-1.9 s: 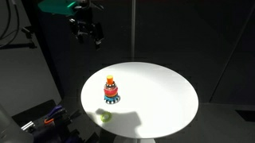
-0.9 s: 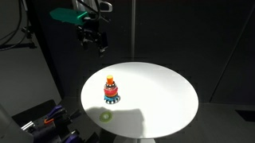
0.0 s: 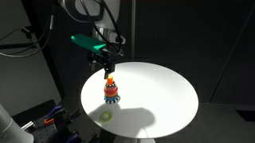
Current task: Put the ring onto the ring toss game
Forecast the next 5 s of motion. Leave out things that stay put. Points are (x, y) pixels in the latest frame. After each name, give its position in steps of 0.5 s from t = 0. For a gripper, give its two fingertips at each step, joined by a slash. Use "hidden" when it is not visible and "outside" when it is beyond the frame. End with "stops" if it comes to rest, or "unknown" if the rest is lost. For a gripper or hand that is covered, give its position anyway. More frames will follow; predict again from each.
gripper: (105, 79)/(92, 71) (108, 87)/(95, 80) (107, 88)/(95, 81) (107, 89)/(95, 82) (109, 95)/(97, 89) (110, 104)/(98, 97) (112, 113)/(101, 106) (112, 118)/(100, 111) (112, 119)/(101, 112) stops

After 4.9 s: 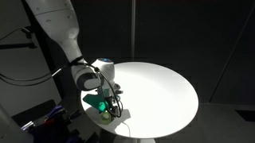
green ring: (106, 117) (106, 116) (108, 115) (110, 112) (112, 103) (112, 93) (113, 85) (115, 78) (112, 75) (109, 74) (109, 74)
gripper: (112, 120)/(101, 113) (112, 120)/(101, 113) (112, 120)/(103, 115) (115, 115)/(106, 110) (117, 107)/(108, 102) (117, 98)/(108, 93) (118, 88)/(110, 83) (119, 80)/(111, 76) (118, 77)/(110, 74) (114, 77)/(106, 73) (113, 78)/(105, 73)

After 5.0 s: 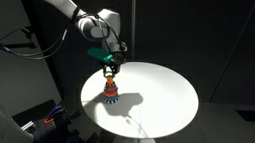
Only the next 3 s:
green ring: (109, 74) (110, 76) (110, 77) (110, 77) (112, 77) (111, 79) (110, 81)

